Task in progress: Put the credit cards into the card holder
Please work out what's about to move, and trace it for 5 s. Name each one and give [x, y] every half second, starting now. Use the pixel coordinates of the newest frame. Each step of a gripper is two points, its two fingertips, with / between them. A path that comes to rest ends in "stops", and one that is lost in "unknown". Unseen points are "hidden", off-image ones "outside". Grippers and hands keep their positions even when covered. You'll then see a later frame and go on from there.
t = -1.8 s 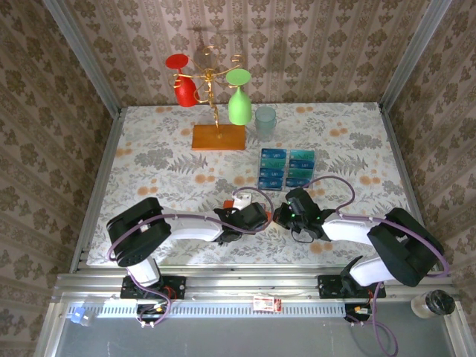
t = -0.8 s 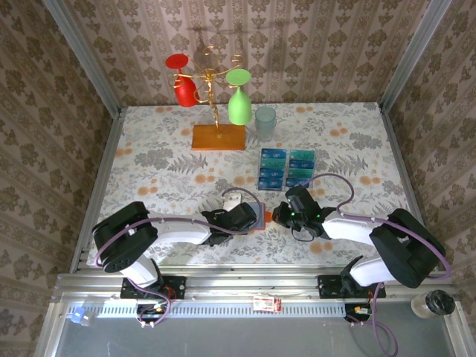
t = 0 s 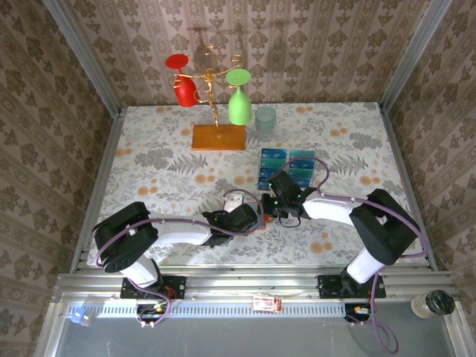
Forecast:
robot's left gripper: [233, 218]/[244, 218] [231, 216]/[248, 218] [232, 217]/[247, 218] [233, 217]/[246, 218] [233, 217]/[246, 218] [233, 217]/[246, 218] [232, 213]/[247, 214] [211, 210]/[233, 209] [192, 208]/[218, 204] [191, 210]/[216, 206] [197, 208]/[223, 206]
robot's right gripper: [260, 209]/[260, 209] [258, 210]/[258, 210] [254, 210]/[254, 210] [252, 206]/[259, 208] [253, 208]/[260, 210] [249, 207]/[255, 209] [246, 207]/[254, 210] [236, 204]/[248, 209] [223, 204]/[236, 210] [224, 204]/[237, 210] [240, 207]/[241, 208]

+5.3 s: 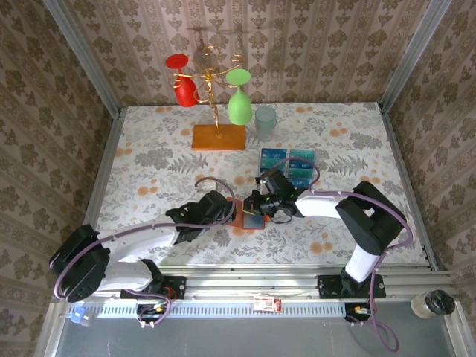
robot's left gripper: [203, 205]/[229, 205] [205, 207]/[231, 209] [200, 214]/[226, 215] stops
robot's right gripper: [243, 208]/[243, 208] [255, 209]/[255, 209] [259, 213]/[259, 213] [260, 173]/[274, 175] [273, 177]/[286, 172] [267, 182]/[275, 175] [268, 181]/[274, 175] [272, 177]/[272, 176] [272, 178]/[274, 175] [271, 178]/[274, 174] [268, 181]/[271, 177]

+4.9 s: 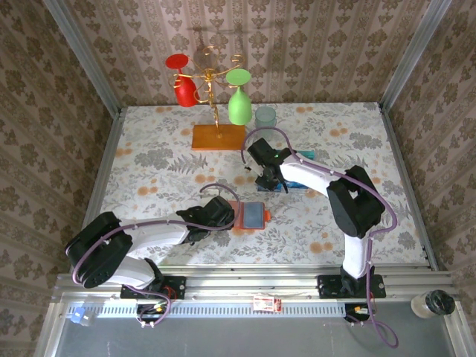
blue credit card: [269, 184] [269, 184] hidden hidden hidden hidden [243, 209] [247, 209] stops
robot's right gripper: [267, 182]/[271, 177] [269, 179]/[269, 179] [267, 180]/[267, 180] [259, 177]/[259, 177] [254, 203]/[254, 203] [248, 205]/[248, 205] [247, 208]/[247, 208] [248, 207]/[248, 207] [257, 205]/[257, 205] stops

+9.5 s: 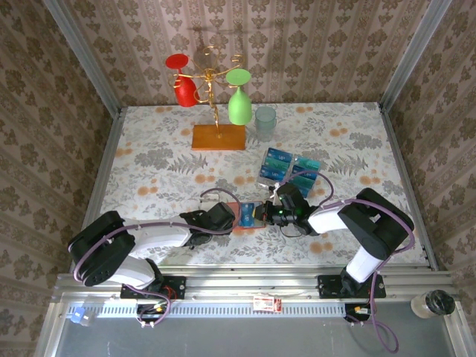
blue credit card: [247, 215] [245, 215] [244, 216] [242, 216] [240, 216] [236, 215] stops
robot's left gripper: [199, 217]/[225, 218] [199, 217]/[225, 218] [199, 217]/[225, 218] [194, 218]/[220, 219] [194, 218]/[220, 218] [194, 217]/[220, 218] [189, 215]/[215, 214] [189, 218]/[215, 218] [191, 217]/[216, 217] [187, 217]/[213, 216] [185, 218]/[211, 217]
robot's right gripper: [254, 214]/[254, 214] [252, 213]/[252, 213] [247, 213]/[250, 214] [247, 204]/[249, 204] [246, 213]/[246, 213] [237, 214]/[238, 214] [240, 210]/[240, 210] [243, 215]/[243, 215] [239, 217]/[239, 217] [239, 215]/[239, 215] [240, 210]/[240, 210]

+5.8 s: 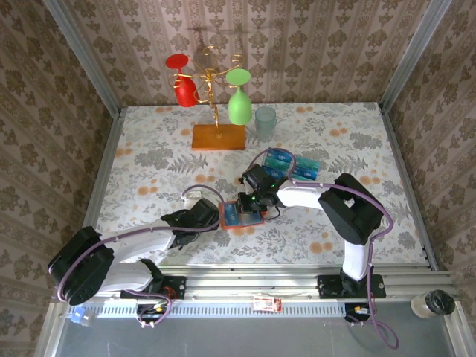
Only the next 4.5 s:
robot's left gripper: [185, 215]/[211, 214] [192, 212]/[218, 211] [194, 215]/[220, 215] [193, 216]/[219, 215] [193, 215]/[219, 215] [195, 208]/[221, 206] [196, 209]/[222, 206] [212, 204]/[238, 203] [215, 211]/[241, 212] [217, 211]/[243, 211]
robot's right gripper: [238, 210]/[238, 210] [237, 210]/[237, 210] [238, 210]/[238, 210] [239, 211]/[239, 211] [238, 212]/[238, 212] [236, 212]/[236, 212] [239, 208]/[239, 208] [250, 198]/[250, 198] [251, 204]/[251, 204] [249, 207]/[249, 207]

